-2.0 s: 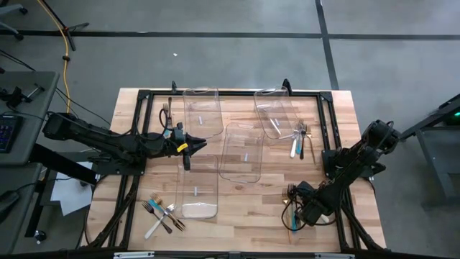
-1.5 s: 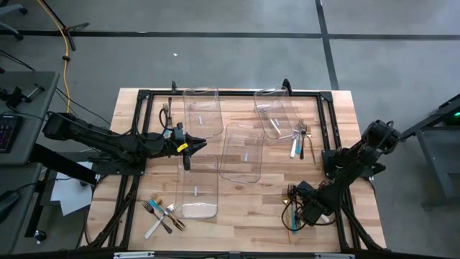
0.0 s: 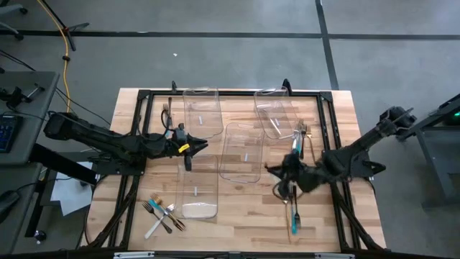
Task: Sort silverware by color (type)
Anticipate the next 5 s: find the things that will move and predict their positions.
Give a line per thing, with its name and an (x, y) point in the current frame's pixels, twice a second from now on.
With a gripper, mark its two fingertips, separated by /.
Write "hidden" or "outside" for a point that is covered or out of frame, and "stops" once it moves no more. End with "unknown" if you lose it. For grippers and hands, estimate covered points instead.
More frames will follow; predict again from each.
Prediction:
white-handled fork: (268, 168) (249, 144) (241, 143) (250, 136) (264, 129) (275, 123) (278, 124) stops
robot's left gripper: (208, 142)/(208, 145) (217, 141)/(217, 144) (220, 145)/(220, 148) (220, 146)/(220, 148) (220, 146)/(220, 149) (220, 145)/(220, 148) (220, 146)/(220, 149) (220, 147)/(220, 150) (211, 147)/(210, 150) (201, 147)/(200, 150) (203, 149)/(203, 152)
robot's right gripper: (267, 168)/(267, 168) (248, 145)/(248, 145) (238, 146)/(238, 146) (239, 142)/(239, 142) (258, 102)/(259, 102) (274, 115)/(274, 115) (275, 119)/(275, 119) (274, 111)/(279, 108) (262, 133)/(263, 125) (264, 148)/(264, 138) (264, 148)/(264, 138)

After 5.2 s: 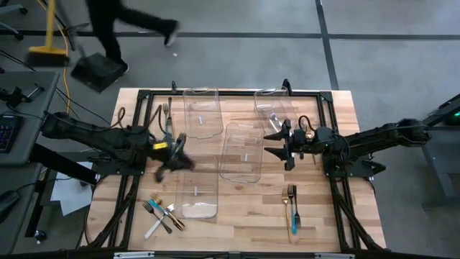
white-handled fork: (160, 222) (160, 222) hidden hidden hidden hidden hidden hidden (164, 199) (189, 159) (213, 141)
robot's left gripper: (195, 169)/(193, 171) (174, 214)/(173, 217) (158, 227)/(158, 230) (160, 218)/(163, 224) (159, 212)/(163, 219) (160, 213)/(164, 219) (161, 214)/(162, 216) (159, 214)/(159, 214) (169, 195)/(169, 195) (186, 143)/(186, 143) (216, 142)/(216, 142)

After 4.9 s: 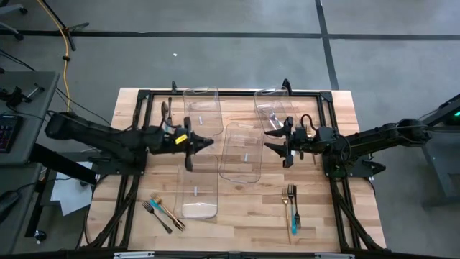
white-handled fork: (212, 140) (217, 142) (218, 142) (231, 144) (232, 145) (233, 145) (235, 144) (252, 135) (267, 127) (270, 123) (274, 117)
robot's left gripper: (214, 142)/(214, 142) (219, 143)/(219, 143) (219, 142)/(219, 142) (232, 145)/(232, 145) (233, 147)/(233, 147) (233, 147)/(233, 147) (233, 144)/(233, 148) (220, 140)/(220, 147) (214, 134)/(215, 141) stops
robot's right gripper: (264, 143)/(265, 133) (260, 144)/(260, 135) (260, 140)/(261, 131) (239, 147)/(241, 138) (230, 155)/(230, 146) (230, 153)/(230, 152) (232, 153)/(232, 152) (256, 135)/(257, 134) (265, 132)/(265, 131) (266, 129)/(266, 128) (277, 123)/(278, 123)

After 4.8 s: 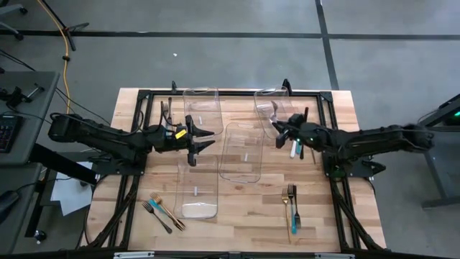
white-handled fork: (274, 117) (274, 118) (272, 119) (269, 120) stops
robot's right gripper: (273, 123)/(274, 122) (277, 125)/(278, 124) (275, 127)/(276, 126) (272, 124)/(276, 122) (260, 133)/(262, 128) (259, 138)/(260, 133) (259, 143)/(259, 137) stops

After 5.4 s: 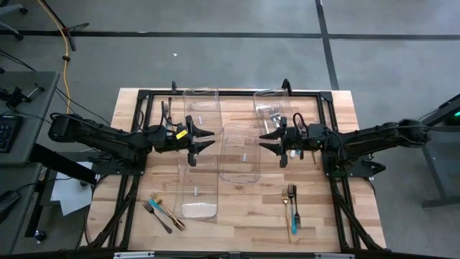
robot's left gripper: (215, 134)/(215, 141) (215, 134)/(215, 141) (214, 125)/(216, 132) (203, 87)/(208, 92) (155, 89)/(161, 90) (160, 110)/(165, 110) (160, 116)/(165, 116) stops

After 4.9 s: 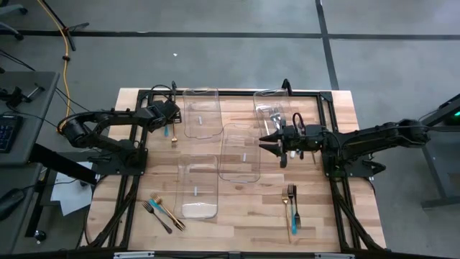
blue-handled fork: (166, 120) (166, 120) (166, 120) (168, 120) (168, 119) (168, 119) (167, 119) (165, 115) (174, 109) (186, 108) (202, 119)
robot's left gripper: (161, 118)/(167, 117) (162, 119)/(167, 119) (161, 121)/(166, 120) (166, 120)/(171, 120) (164, 118)/(168, 117) (164, 120)/(168, 119) (164, 120)/(164, 120) (161, 114)/(161, 114) (170, 113)/(170, 113) (188, 107)/(188, 107) (209, 121)/(209, 121)

